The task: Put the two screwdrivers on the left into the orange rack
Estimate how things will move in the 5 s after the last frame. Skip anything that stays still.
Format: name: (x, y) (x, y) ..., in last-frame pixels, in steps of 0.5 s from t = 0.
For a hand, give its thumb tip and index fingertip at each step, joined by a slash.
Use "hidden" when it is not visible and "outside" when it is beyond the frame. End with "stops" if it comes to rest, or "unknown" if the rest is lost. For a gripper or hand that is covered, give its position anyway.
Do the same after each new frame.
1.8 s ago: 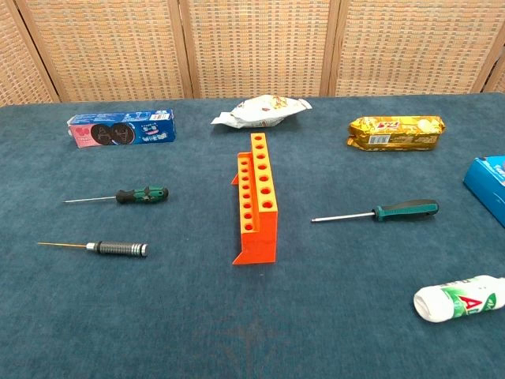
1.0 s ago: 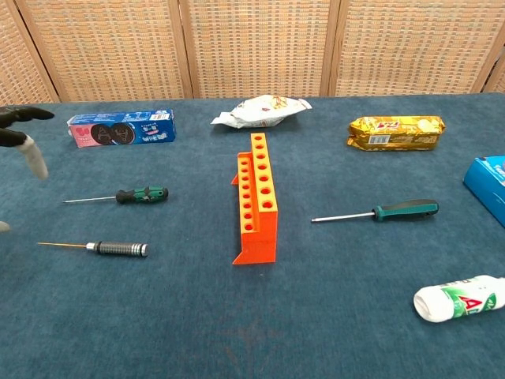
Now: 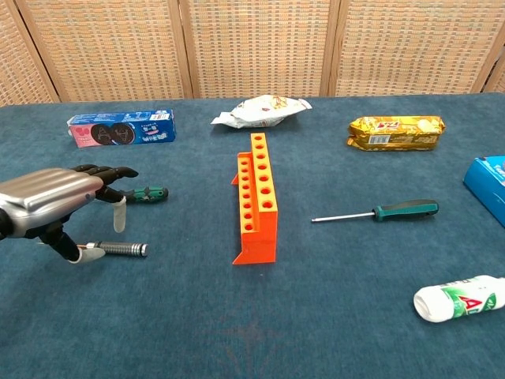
black and silver screwdriver: (104, 248) (104, 248) (104, 248) (112, 231) (119, 196) (135, 110) (194, 70) (250, 81) (269, 101) (273, 114) (273, 128)
five-fingered robot hand: (103, 253)/(119, 230) (117, 257)/(132, 237) (125, 258)/(137, 241) (129, 238)/(138, 221) (131, 198)/(138, 180) (142, 99)/(146, 68) (195, 38)/(193, 10) (253, 45)/(246, 23) (274, 70)/(268, 46) (280, 83)/(273, 59) (280, 97)/(274, 73)

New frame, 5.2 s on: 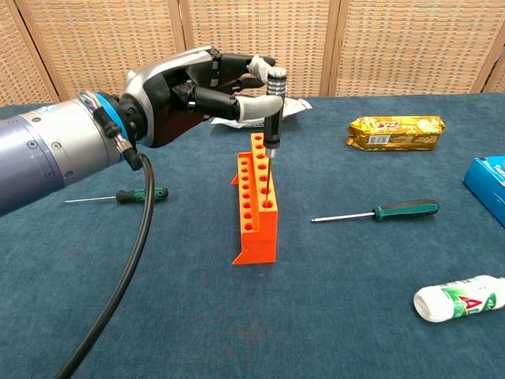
black and silver screwdriver: (272, 133) (274, 160) (271, 179) (275, 188) (276, 189) (273, 188) (268, 191) (267, 195) (267, 195) (268, 195) (276, 192)
five-fingered robot hand: (280, 103)/(273, 79) (282, 136)/(276, 109) (279, 156)/(274, 131) (283, 165)/(279, 140) (286, 166)/(281, 141) (282, 170)/(290, 143) (278, 172)/(279, 89) (258, 141)/(272, 48) (238, 152)/(280, 40) (258, 175)/(310, 66) (279, 163)/(319, 58)

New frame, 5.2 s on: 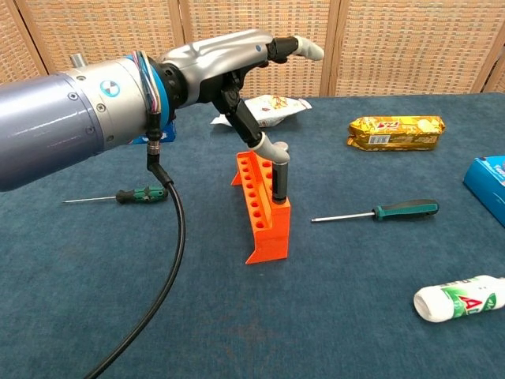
green and black screwdriver: (128, 197) (128, 197) (128, 197) (128, 197) (128, 197) (128, 197) (128, 196) (128, 195) (134, 179) (148, 139) (181, 92)
five-fingered robot hand: (287, 159)/(322, 55) (238, 126)/(271, 25) (116, 140)/(133, 102) (122, 185)/(133, 158) (140, 194)/(148, 172) (146, 202)/(153, 182) (150, 203)/(156, 186) (151, 201)/(155, 186) (154, 181)/(157, 165) (163, 137)/(166, 116) (193, 76)/(192, 57)

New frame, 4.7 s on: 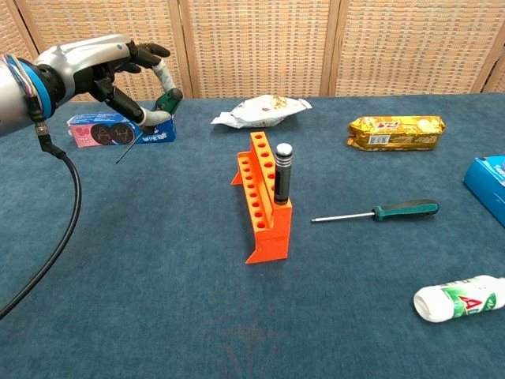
green and black screwdriver: (155, 119) (199, 73) (252, 53) (276, 68) (284, 82) (282, 91) (278, 107) (276, 135) (273, 155) (271, 164) (271, 168)
five-fingered robot hand: (169, 116)/(171, 92) (209, 48)/(206, 34) (260, 13)/(254, 0) (284, 33)/(276, 14) (295, 51)/(285, 31) (292, 60)/(283, 39) (290, 77)/(282, 57) (287, 108)/(279, 86) (283, 129)/(276, 106) (279, 141)/(271, 113) (270, 122)/(260, 64)

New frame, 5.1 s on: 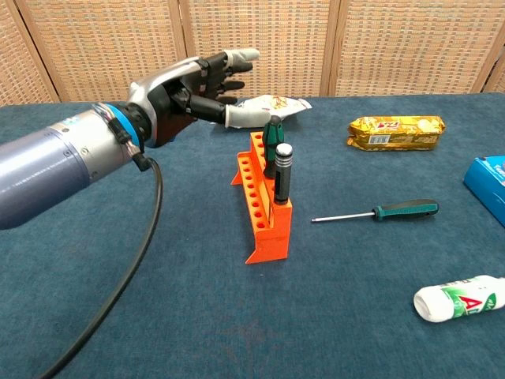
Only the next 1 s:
five-fingered robot hand: (268, 118)/(258, 54) (144, 54)/(142, 0) outside

